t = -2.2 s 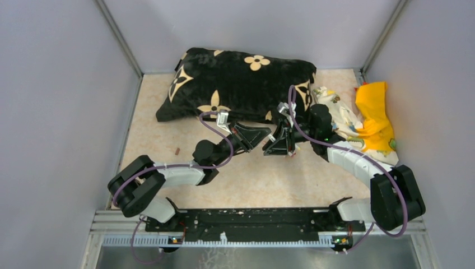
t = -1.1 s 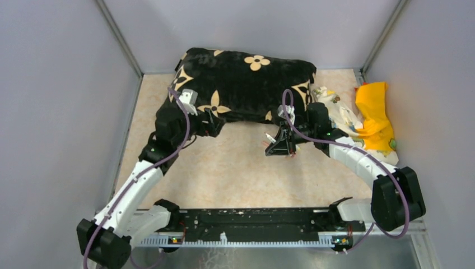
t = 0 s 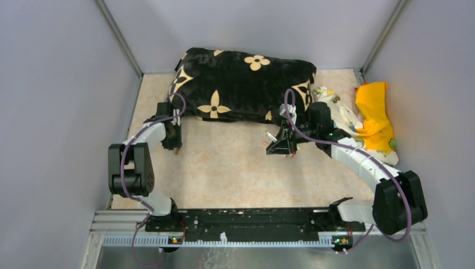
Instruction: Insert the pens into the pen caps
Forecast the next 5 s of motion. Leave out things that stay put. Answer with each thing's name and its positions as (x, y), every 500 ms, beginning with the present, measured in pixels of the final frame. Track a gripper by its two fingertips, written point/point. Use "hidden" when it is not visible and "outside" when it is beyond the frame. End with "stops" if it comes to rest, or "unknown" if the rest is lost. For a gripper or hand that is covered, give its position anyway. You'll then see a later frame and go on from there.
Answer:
brown pen cap: (177, 151) (177, 151) (191, 150) (231, 143) (245, 132) (255, 129) (258, 128) (260, 129) (265, 131) (269, 129) (269, 128)
robot's left gripper: (174, 148)/(179, 148) (177, 149)/(179, 149) (190, 147)/(190, 147) (232, 141)/(232, 141) (247, 127)/(247, 127) (257, 126)/(257, 126) (258, 126)/(258, 126) (260, 127)/(260, 127) (265, 128)/(265, 128) (271, 128)/(271, 128) (271, 134)/(274, 136)

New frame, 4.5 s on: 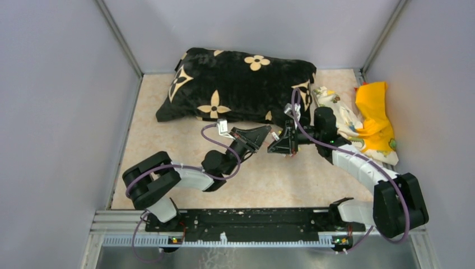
robot's left gripper: (271, 128)/(271, 128) (271, 135)/(274, 137) (258, 137)/(269, 151) (255, 126)/(263, 140) (268, 124)/(273, 134) (276, 129)/(277, 134) (277, 129)/(278, 135) (276, 124)/(277, 129) (279, 125)/(280, 126) (283, 125)/(284, 126) (286, 125)/(287, 125)

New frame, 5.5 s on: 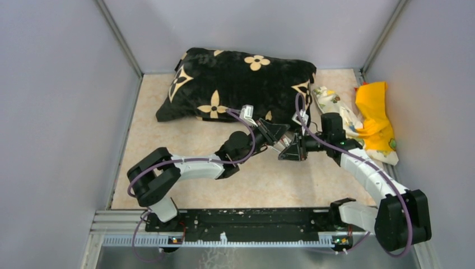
brown pen cap: hidden hidden hidden hidden hidden hidden (269, 139) (268, 144) (266, 150) stops
white pen with brown tip: (289, 144) (292, 143) (294, 146) (290, 147) hidden hidden (281, 146) (279, 151) (278, 156) stops
robot's left gripper: (290, 129)/(291, 128) (297, 126)/(298, 126) (298, 133)/(300, 133) (293, 131)/(294, 131) (287, 138)/(292, 139) (273, 149)/(283, 153) (249, 152)/(265, 161) (233, 148)/(251, 155) (228, 132)/(245, 138) (205, 85)/(224, 91) (180, 77)/(204, 88)
robot's right gripper: (278, 155)/(278, 154) (280, 153)/(280, 152) (284, 158)/(284, 158) (279, 157)/(279, 156) (278, 156)/(278, 155) (274, 149)/(274, 148) (274, 153)/(275, 152) (276, 157)/(278, 155) (281, 144)/(287, 136) (318, 89)/(343, 76) (330, 69)/(359, 59)

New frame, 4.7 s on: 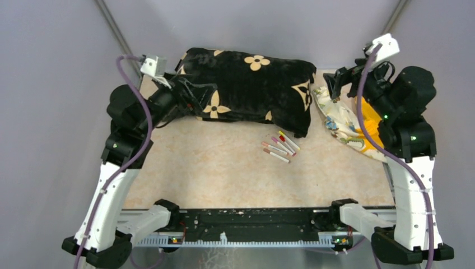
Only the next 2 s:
robot's left gripper: (192, 75)/(214, 85) (177, 82)/(201, 94) (181, 92)/(204, 103) (180, 95)/(203, 107) (180, 96)/(203, 108)

